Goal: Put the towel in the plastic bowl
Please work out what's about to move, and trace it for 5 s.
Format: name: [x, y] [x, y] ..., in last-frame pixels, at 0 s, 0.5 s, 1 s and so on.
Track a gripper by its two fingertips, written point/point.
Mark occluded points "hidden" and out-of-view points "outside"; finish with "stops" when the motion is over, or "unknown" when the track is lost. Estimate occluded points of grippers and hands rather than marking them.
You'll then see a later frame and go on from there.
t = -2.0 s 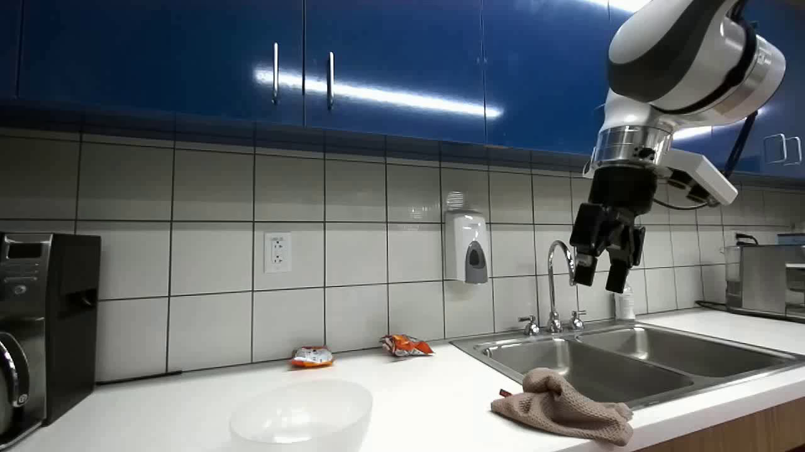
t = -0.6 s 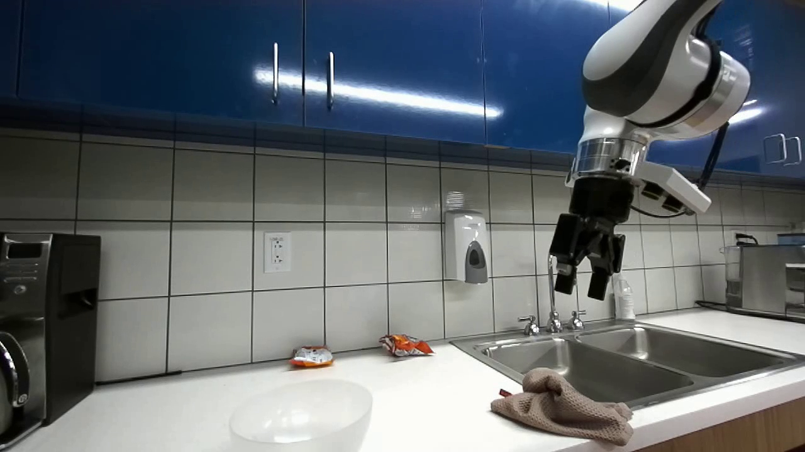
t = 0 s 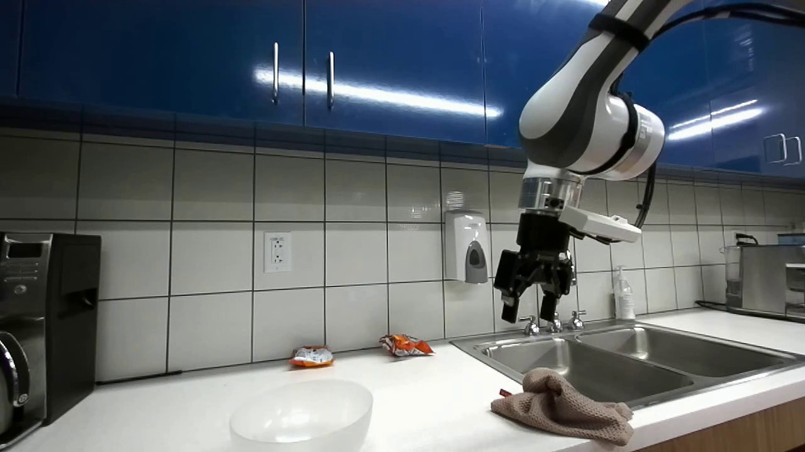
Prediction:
brown towel: [562, 409] [562, 409] [562, 409] [562, 409] [562, 409] [562, 409] [562, 409] [562, 409] [558, 406] [550, 386] [545, 353]
gripper: [544, 320]/[512, 322] [540, 323]/[506, 330] [557, 326]/[521, 334] [577, 351]/[539, 360] [577, 371]/[540, 381] [579, 380]/[542, 391] [584, 391]/[546, 402] [576, 399]/[554, 405] [565, 402]/[562, 403] [555, 361]/[552, 362] [557, 321]/[554, 321]

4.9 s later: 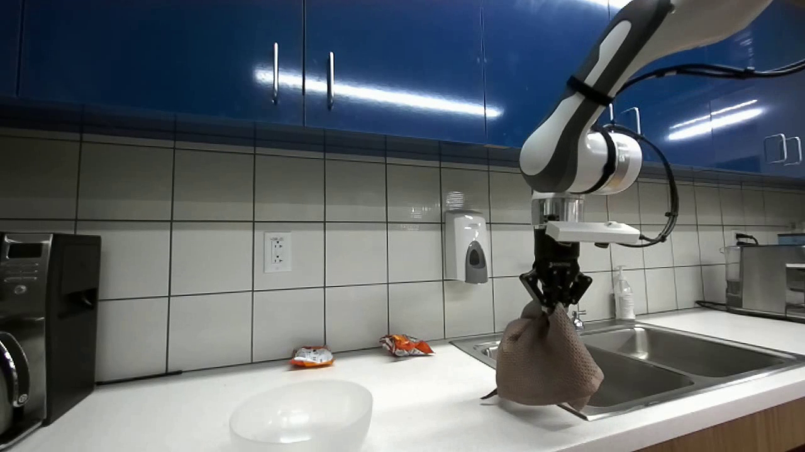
brown towel: [547, 360] [538, 333] [517, 318] [492, 300] [463, 284] [428, 293] [389, 310] [345, 335] [320, 372] [318, 384] [317, 395]
gripper: [557, 328]/[554, 329] [549, 302]/[545, 302] [529, 284]/[526, 284] [505, 265]/[502, 265] [478, 246]/[475, 246] [449, 244]/[446, 244] [406, 265]/[403, 265] [361, 286]/[357, 286] [334, 323]/[331, 323] [329, 339]/[326, 340] [327, 369]/[324, 370]

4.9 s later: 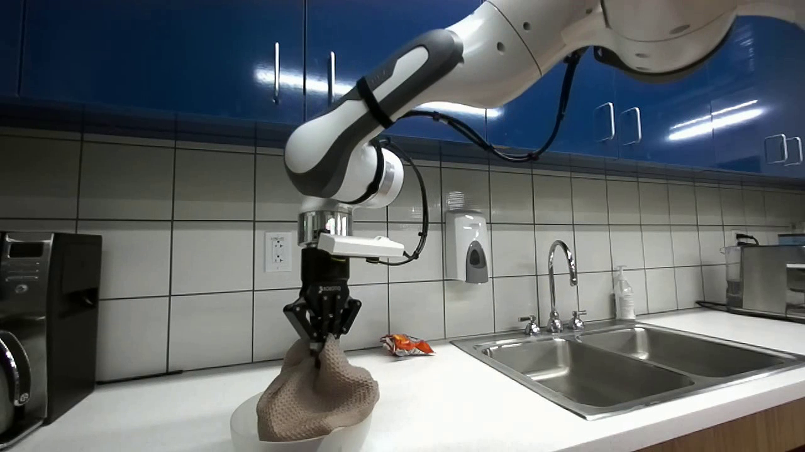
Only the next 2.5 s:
brown towel: [317, 394] [316, 404] [317, 411] stops
gripper: [327, 365]/[324, 366] [323, 386]/[318, 388] [334, 380]/[303, 390] [369, 337]/[327, 348] [448, 311]/[412, 320] [510, 305]/[474, 311]

